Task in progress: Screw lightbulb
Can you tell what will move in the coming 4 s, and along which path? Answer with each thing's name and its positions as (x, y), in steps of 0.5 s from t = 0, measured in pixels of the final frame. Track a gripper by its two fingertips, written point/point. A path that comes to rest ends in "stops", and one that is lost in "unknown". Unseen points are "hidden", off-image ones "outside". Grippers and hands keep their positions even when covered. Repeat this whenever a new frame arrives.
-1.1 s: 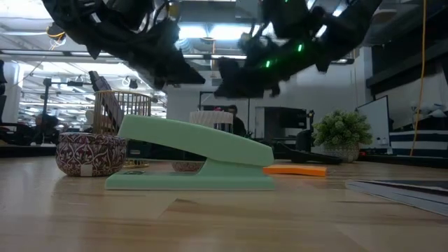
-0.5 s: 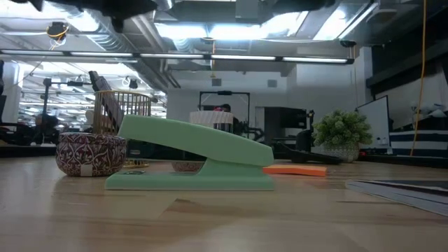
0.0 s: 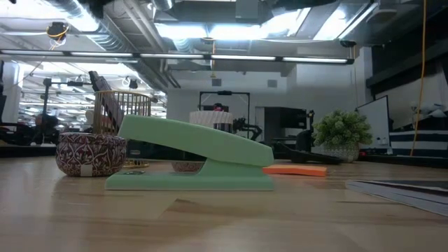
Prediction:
robot's left gripper: outside (127, 46)/(127, 46) (126, 66)/(126, 66) (127, 66)/(126, 66) (126, 68)/(126, 68) (125, 78)/(125, 78) stops
robot's right gripper: (285, 6)/(293, 6) (319, 27)/(322, 31) (335, 60)/(337, 67) (356, 46)/(355, 55) (353, 75)/(353, 82) stops

